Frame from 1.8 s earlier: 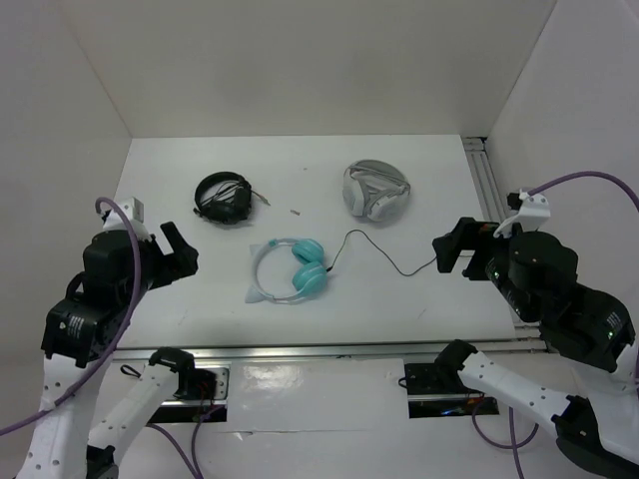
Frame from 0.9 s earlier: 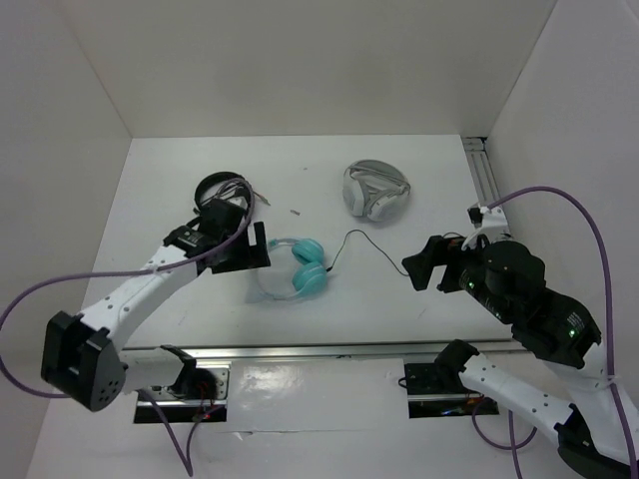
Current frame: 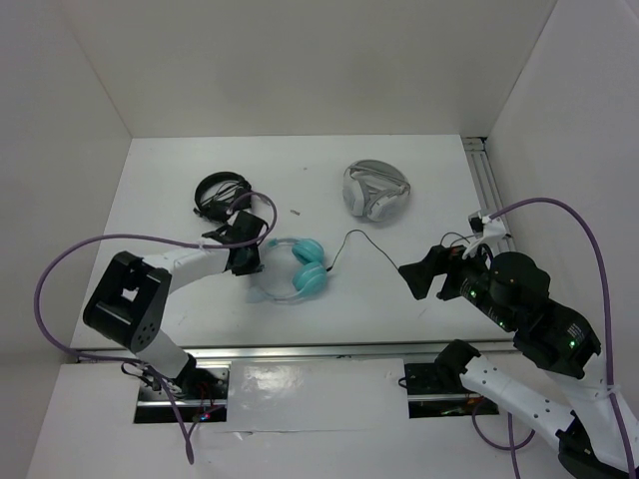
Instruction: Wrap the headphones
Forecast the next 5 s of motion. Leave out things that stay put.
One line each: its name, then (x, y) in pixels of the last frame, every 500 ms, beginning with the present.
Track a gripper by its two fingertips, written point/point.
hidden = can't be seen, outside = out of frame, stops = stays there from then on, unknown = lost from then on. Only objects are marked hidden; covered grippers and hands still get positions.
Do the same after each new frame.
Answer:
teal cat-ear headphones with cable: (290, 269) (304, 286) (259, 258) (222, 241) (218, 238) (233, 247) (269, 276) (310, 312) (309, 323) (302, 326) (301, 314)
robot's left gripper: (249, 271)/(257, 269) (260, 286)/(264, 285) (207, 250)/(212, 249) (167, 238)/(173, 237) (163, 237)/(168, 236) (159, 244)/(164, 243) (234, 261)/(238, 263) (275, 278)/(278, 281) (277, 285)/(279, 289) (276, 284)/(279, 288) (266, 275)/(269, 279)
robot's right gripper: (397, 264)/(431, 257) (384, 266)/(412, 253) (341, 257)/(366, 237) (318, 257)/(341, 235) (330, 252)/(330, 252) (339, 251)/(339, 251) (334, 249)/(334, 249) (334, 269)/(334, 269) (329, 269)/(329, 269) (320, 276)/(320, 276) (309, 271)/(312, 266)

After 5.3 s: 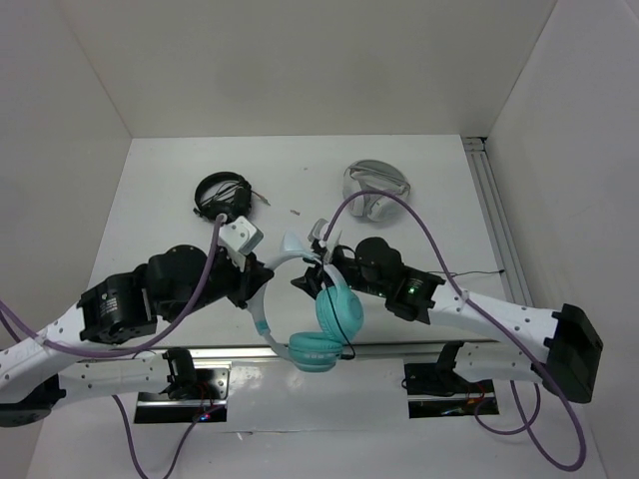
teal cat-ear headphones with cable: (306, 305) (296, 257) (274, 216) (228, 196) (260, 234) (292, 293) (300, 306) (294, 305) (292, 291) (291, 286) (286, 279)
robot's left gripper: (270, 267)/(274, 270) (248, 237)/(253, 238) (225, 215)/(229, 214) (173, 211)/(177, 209) (213, 228)/(218, 227) (250, 276)/(254, 278) (268, 283)/(272, 286) (256, 275)/(260, 278) (250, 265)/(254, 267) (247, 262)/(251, 264) (238, 258)/(242, 260)
robot's right gripper: (291, 280)/(303, 258) (292, 291)/(300, 276) (295, 292)/(295, 292) (279, 344)/(279, 344) (284, 322)/(284, 322) (333, 243)/(333, 243) (350, 223)/(350, 223) (305, 248)/(305, 248) (275, 261)/(277, 256) (268, 261)/(272, 257) (274, 272)/(277, 268)

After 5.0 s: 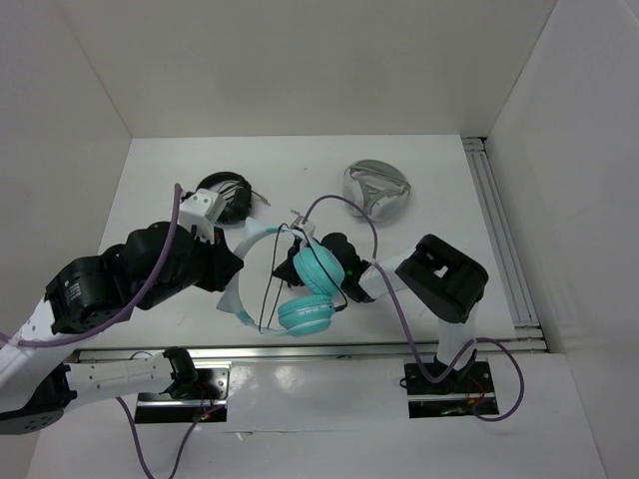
teal cat-ear headphones with cable: (286, 279) (282, 275) (279, 272) (262, 243) (247, 219) (264, 252) (294, 294) (304, 303) (304, 298) (307, 292) (305, 292)
robot's left gripper: (238, 258)/(242, 260) (232, 257)/(237, 258) (229, 254)/(234, 255) (209, 246)/(214, 246) (188, 217)/(193, 215) (221, 247)/(226, 248) (270, 271)/(273, 273) (278, 277)/(282, 279) (271, 275)/(275, 278) stops
robot's right gripper: (274, 272)/(277, 268) (280, 281)/(283, 277) (287, 281)/(288, 279) (290, 287)/(291, 286) (268, 331)/(269, 330) (287, 305)/(288, 303) (321, 268)/(322, 267) (329, 261)/(330, 260) (321, 258)/(329, 249) (320, 256)/(333, 241) (320, 252)/(346, 227)

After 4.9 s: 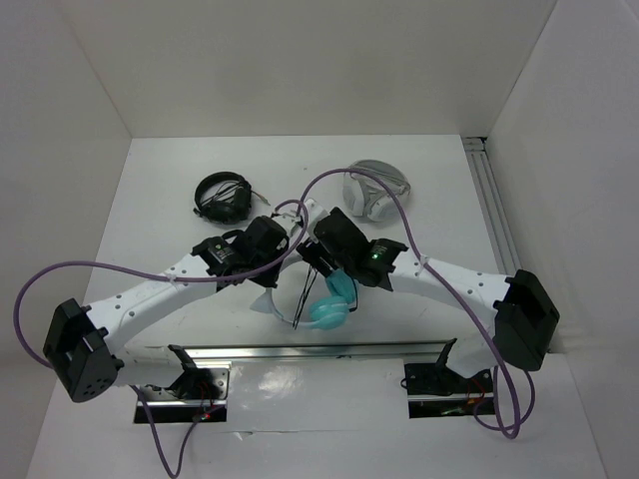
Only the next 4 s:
teal cat-ear headphones with cable: (309, 290) (291, 298) (251, 268) (222, 269) (216, 273) stops
robot's left gripper: (273, 276)/(276, 278) (255, 283)/(259, 285) (205, 273)/(209, 271) (186, 294)/(189, 291) (181, 299)/(192, 288) (166, 273)/(193, 246) (123, 264)/(163, 254) (129, 283)/(169, 280) (126, 285)/(166, 283)
robot's right gripper: (320, 254)/(343, 231) (326, 213)/(360, 196) (335, 204)/(373, 189) (331, 216)/(368, 199) (329, 219)/(364, 200) (326, 214)/(364, 197) (419, 223)/(455, 210) (472, 233)/(514, 226) (472, 235)/(514, 227)

